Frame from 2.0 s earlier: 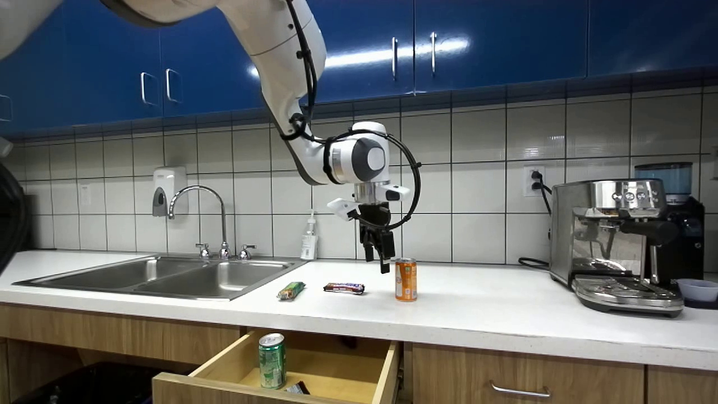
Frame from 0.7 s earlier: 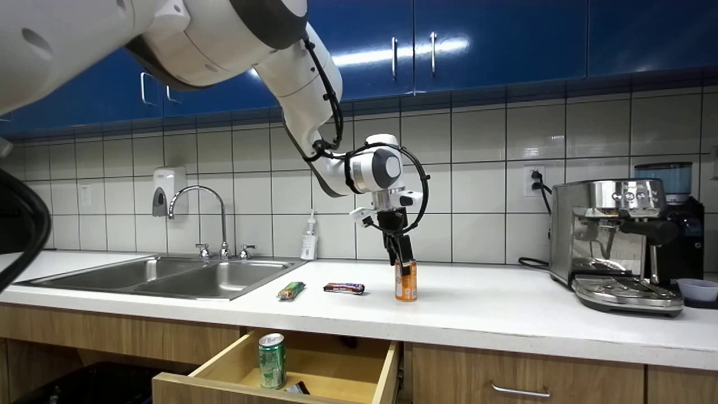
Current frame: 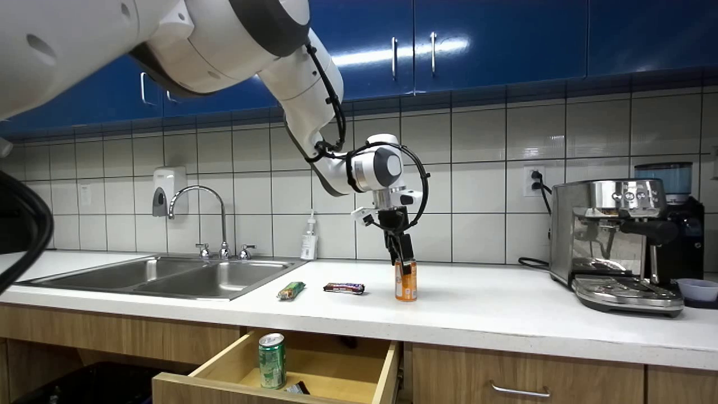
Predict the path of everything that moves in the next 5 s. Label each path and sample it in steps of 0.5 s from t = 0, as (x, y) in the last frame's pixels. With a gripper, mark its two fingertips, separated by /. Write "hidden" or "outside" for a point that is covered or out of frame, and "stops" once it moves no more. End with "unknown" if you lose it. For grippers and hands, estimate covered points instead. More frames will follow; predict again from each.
orange soda can: (406, 279) (405, 279) (405, 278) (405, 272) (398, 269) (385, 271) (367, 277) (351, 288) (342, 299) (340, 308) (337, 317)
gripper: (408, 275)/(396, 266) (406, 276)/(398, 270) (406, 275)/(397, 269) (406, 267)/(397, 262) (402, 265)/(392, 260) (387, 265)/(376, 260) (372, 270)/(359, 266) (353, 280)/(340, 276) (347, 291)/(332, 288) (346, 302)/(329, 299) (341, 309)/(324, 305)

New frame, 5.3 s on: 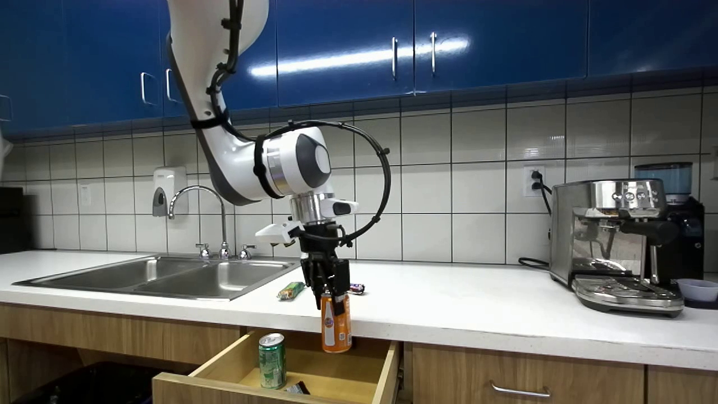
orange soda can: (335, 322) (335, 332) (334, 349) (337, 365) (343, 375) stops
gripper: (340, 314)/(323, 309) (339, 324)/(321, 319) (337, 341)/(319, 335) (339, 359)/(320, 353) (347, 371)/(328, 364) (346, 375)/(328, 368) (348, 373)/(325, 363) (346, 347)/(320, 337) (332, 325)/(304, 318) (323, 310)/(293, 306) (316, 306)/(283, 303)

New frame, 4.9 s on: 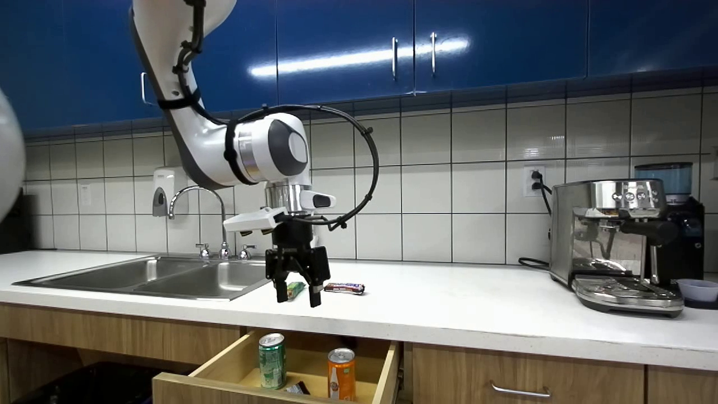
gripper: (316, 306)/(284, 303) (315, 306)/(283, 303) (315, 306)/(282, 303) (307, 310)/(273, 307) (290, 321)/(250, 318) (276, 342)/(227, 336) (271, 356)/(219, 351) (276, 367)/(224, 364) (274, 390)/(220, 386) outside/(216, 403) outside

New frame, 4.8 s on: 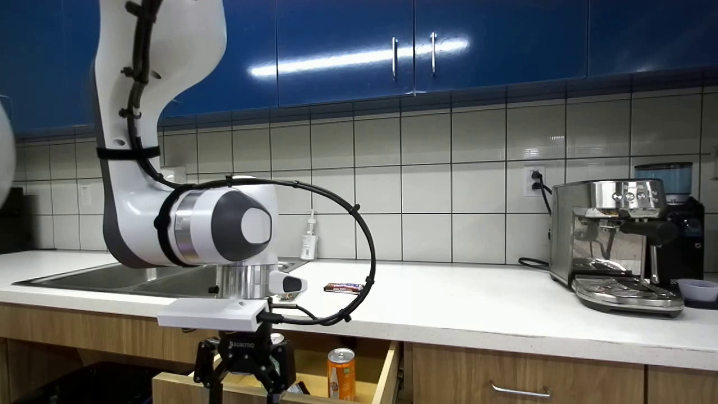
orange soda can: (342, 376) (342, 376) (342, 376) (342, 376) (342, 376) (342, 376) (342, 376) (343, 374) (346, 369) (349, 366) (351, 362)
green soda can: (273, 361) (273, 361) (273, 361) (273, 361) (273, 361) (273, 361) (273, 361) (274, 360) (278, 356) (281, 353) (284, 350)
gripper: outside outside outside outside outside outside outside outside (297, 403)/(247, 403) (305, 394)/(258, 394) (311, 388)/(267, 387)

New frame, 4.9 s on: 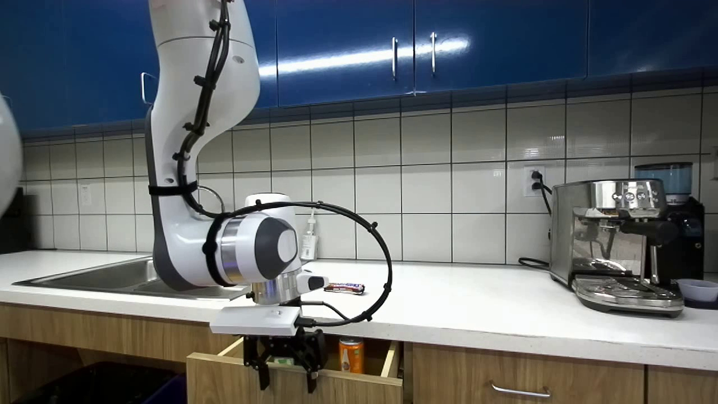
gripper: (311, 389)/(266, 388) (319, 380)/(276, 380) (323, 374)/(281, 374) (328, 368)/(287, 368) (332, 364)/(292, 364) (330, 370)/(289, 369) (318, 379)/(274, 376) (310, 362)/(263, 360) (310, 338)/(262, 337) (319, 317)/(271, 317) (321, 309)/(273, 309)

